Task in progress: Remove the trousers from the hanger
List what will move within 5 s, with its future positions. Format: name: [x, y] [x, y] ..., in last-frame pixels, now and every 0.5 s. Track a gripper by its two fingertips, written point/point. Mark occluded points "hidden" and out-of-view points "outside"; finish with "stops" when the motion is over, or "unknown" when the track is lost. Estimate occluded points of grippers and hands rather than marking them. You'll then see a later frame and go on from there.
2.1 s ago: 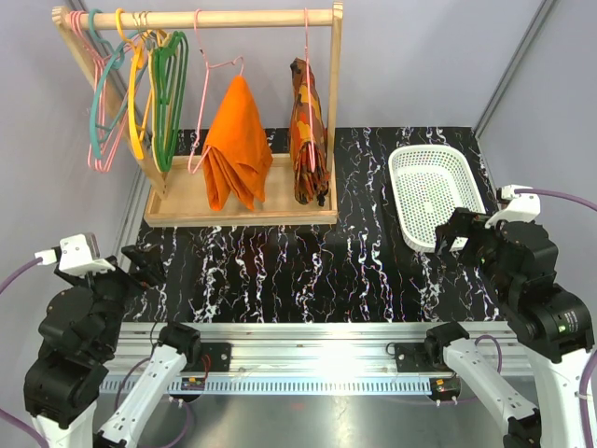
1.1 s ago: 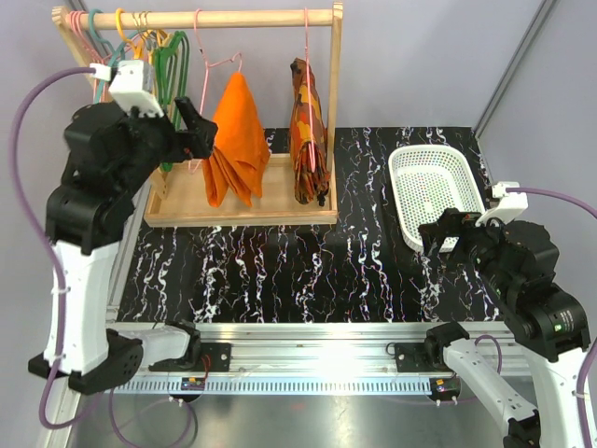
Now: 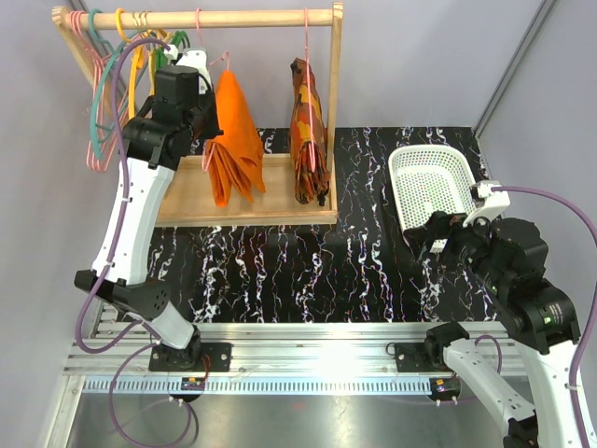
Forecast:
orange trousers: [233, 144] [236, 148] [233, 151] [235, 140] [236, 128] [239, 164] [249, 194] [287, 210] [340, 184] [379, 166] [377, 169]
pink wire hanger: [212, 95] [213, 95] [212, 92] [214, 84] [210, 79] [210, 114] [220, 156] [243, 163] [305, 116] [378, 103] [382, 109]
robot's left gripper: [213, 122]/[213, 122] [212, 116]/[212, 116] [213, 110]/[213, 110] [215, 101]/[215, 101] [215, 85]/[215, 85] [213, 131]/[213, 131] [217, 175]/[217, 175] [219, 215]/[219, 215] [273, 150]/[273, 150] [365, 129]/[365, 129] [383, 136]/[383, 136]
robot's right gripper: [406, 231]/[440, 227] [404, 228]/[437, 227] [403, 228]/[436, 228] [399, 231]/[432, 230] [396, 230]/[429, 230] [389, 228]/[421, 225] [384, 240]/[414, 229] [401, 244]/[433, 230] [417, 248]/[452, 233] [435, 249]/[474, 234] [409, 225]/[445, 210]

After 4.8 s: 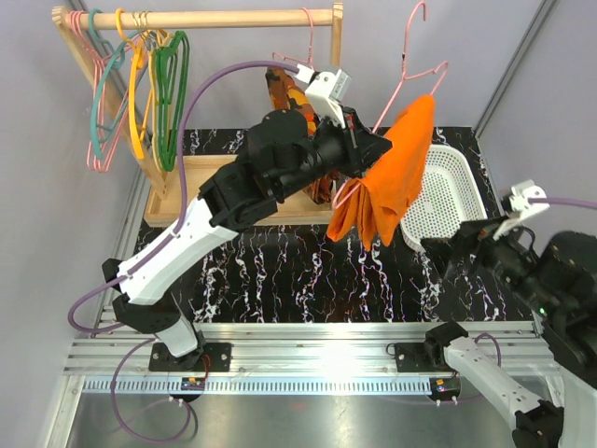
orange trousers: [388, 175] [356, 158] [357, 154] [360, 158] [361, 164] [362, 171] [371, 176] [391, 187] [428, 184] [441, 179] [451, 172]
pink wire hanger: [393, 112] [361, 103] [359, 102] [364, 107] [367, 110] [370, 116] [369, 131] [369, 161] [367, 191] [362, 218] [335, 241]
robot's left gripper: [388, 139]/[388, 139] [366, 121]/[366, 121] [371, 119]/[371, 119] [378, 125]/[378, 125] [380, 130]/[380, 130] [382, 136]/[382, 136] [373, 154]/[373, 154] [361, 185]/[361, 185] [351, 211]/[351, 211] [344, 245]/[344, 245] [313, 262]/[313, 262]
robot's right gripper: [423, 237]/[460, 222] [382, 208]/[414, 194] [367, 200]/[397, 182] [356, 193]/[387, 174] [365, 182]/[386, 168] [369, 174]/[374, 170] [383, 171]/[386, 168] [412, 151]/[416, 149] [472, 124]/[477, 124] [497, 110]/[502, 110] [493, 118]/[497, 118]

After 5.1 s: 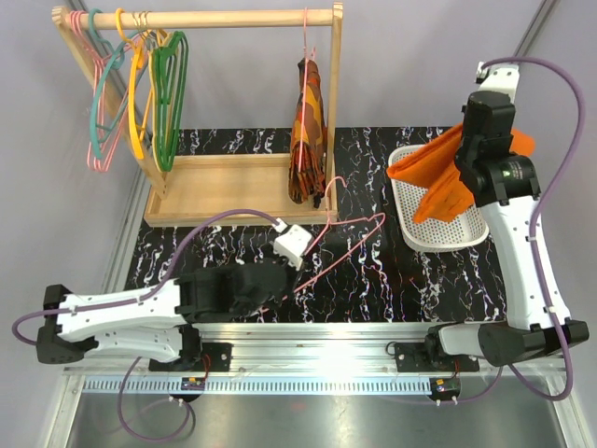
orange trousers: [454, 170] [459, 207] [466, 201] [449, 196] [435, 199] [433, 198] [424, 203] [424, 205] [426, 201] stops
pink wire hanger: [326, 246] [291, 250] [276, 245] [249, 227] [208, 204] [211, 178] [214, 157] [230, 132] [237, 98] [246, 79] [243, 85]
robot's left gripper: [305, 263]/[305, 263] [270, 268]/[270, 268] [264, 269]/[264, 269] [235, 253]/[235, 253] [198, 231]/[198, 231] [200, 212]/[200, 212] [210, 189]/[210, 189] [221, 166]/[221, 166] [227, 132]/[227, 132] [238, 105]/[238, 105] [216, 126]/[251, 127]
robot's right gripper: [489, 131]/[493, 131] [494, 167]/[497, 168] [487, 169]/[491, 170] [443, 163]/[446, 163] [404, 180]/[406, 180] [390, 180]/[400, 179] [392, 162]/[419, 168] [406, 183]/[429, 195] [416, 140]/[443, 152] [406, 215]/[432, 205] [412, 237]/[443, 231]

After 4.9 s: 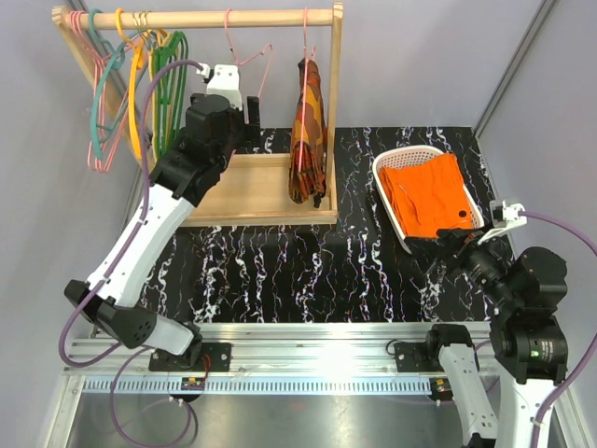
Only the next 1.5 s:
robot's left gripper: [220, 121]/[252, 122] [161, 195]/[201, 191] [144, 245]/[184, 242] [142, 245]/[182, 242]
robot's right gripper: [408, 237]/[438, 230] [436, 245]/[475, 245] [448, 247]/[490, 248] [443, 242]/[486, 243]

